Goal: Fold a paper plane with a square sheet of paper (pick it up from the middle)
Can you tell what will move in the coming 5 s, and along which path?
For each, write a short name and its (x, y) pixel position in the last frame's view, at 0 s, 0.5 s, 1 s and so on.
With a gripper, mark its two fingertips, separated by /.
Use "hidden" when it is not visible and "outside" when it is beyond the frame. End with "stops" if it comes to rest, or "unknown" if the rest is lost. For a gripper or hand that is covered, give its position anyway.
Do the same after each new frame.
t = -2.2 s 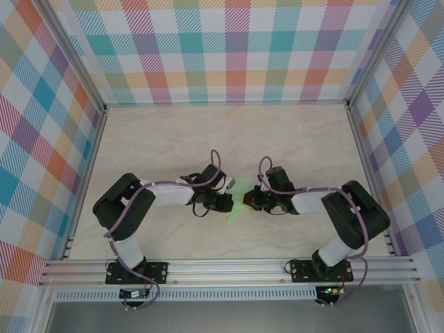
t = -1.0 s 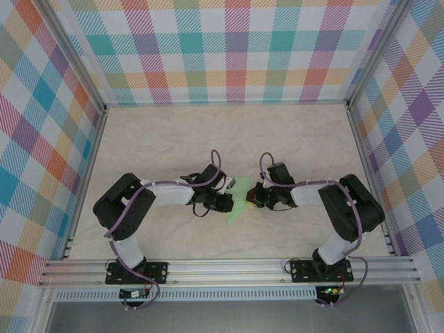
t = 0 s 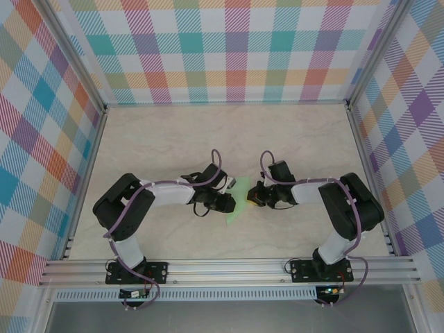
robot's left gripper: (229, 207)/(232, 208) (221, 194)/(228, 194) (238, 213)/(241, 212) (231, 220)/(234, 219) (231, 220)/(232, 220) (231, 220)/(232, 220) (231, 220)/(232, 220) (231, 220)/(232, 220) (230, 220)/(232, 220) (226, 224)/(228, 224) (219, 230)/(221, 230)
robot's right gripper: (247, 199)/(247, 199) (247, 200)/(247, 200) (247, 200)/(247, 200) (248, 200)/(248, 200) (238, 201)/(238, 201) (236, 210)/(236, 210) (246, 200)/(246, 200) (247, 194)/(247, 194) (237, 210)/(237, 210) stops

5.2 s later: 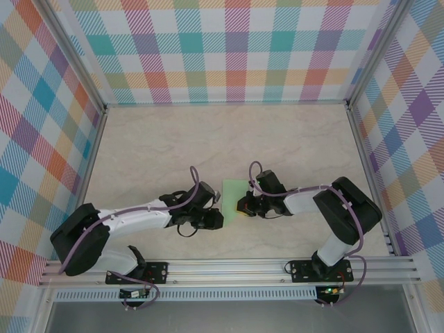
robot's left gripper: (218, 224)/(221, 224) (227, 218)/(228, 218) (227, 218)/(228, 218) (226, 218)/(226, 218) (220, 219)/(222, 219) (219, 205)/(222, 205) (220, 206)/(223, 206) (219, 207)/(222, 207) (217, 207)/(222, 207) (216, 208)/(227, 209) (220, 214)/(232, 217)
robot's right gripper: (237, 209)/(237, 209) (238, 209)/(238, 209) (233, 212)/(233, 212) (246, 201)/(246, 201) (250, 192)/(253, 194) (244, 202)/(249, 206) (242, 204)/(248, 209) (241, 202)/(246, 207) (234, 191)/(239, 195) stops

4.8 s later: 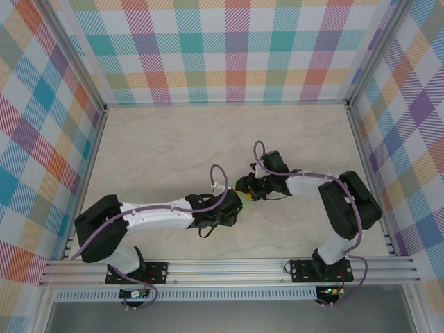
robot's left gripper: (219, 212)/(232, 214) (220, 213)/(232, 217) (220, 215)/(230, 217) (223, 215)/(227, 216) (226, 216)/(226, 216) stops
robot's right gripper: (234, 191)/(239, 194) (233, 190)/(238, 194) (233, 189)/(238, 193) (233, 189)/(238, 193) (234, 190)/(239, 194) (244, 185)/(251, 190) (241, 196)/(246, 198) (233, 201)/(235, 202) (228, 199)/(230, 200) stops

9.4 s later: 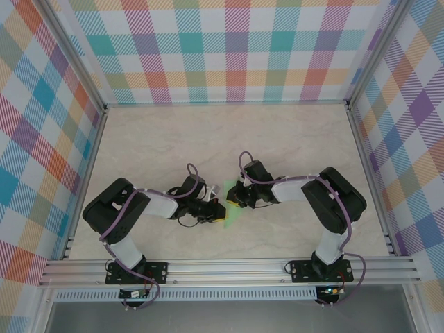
robot's left gripper: (227, 218)/(228, 218) (225, 223)/(226, 222) (226, 223)/(226, 223) (225, 224)/(226, 224) (225, 224)/(226, 224) (224, 225)/(226, 225) (216, 216)/(220, 216) (230, 210)/(233, 208) (230, 216)/(233, 214) (230, 219)/(232, 218) (227, 226)/(229, 225)

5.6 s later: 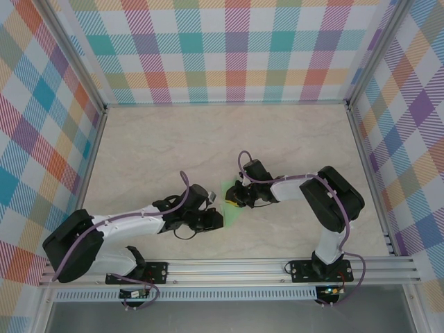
robot's left gripper: (220, 225)/(223, 224) (229, 215)/(232, 214) (228, 214)/(230, 214) (224, 215)/(225, 215) stops
robot's right gripper: (226, 201)/(228, 202) (226, 200)/(228, 202) (226, 200)/(228, 202) (228, 200)/(230, 201) (233, 197)/(235, 198) (231, 199)/(231, 199) (230, 202)/(230, 202) (234, 196)/(234, 196) (235, 191)/(236, 192) (241, 181)/(242, 182) (245, 172)/(247, 173)

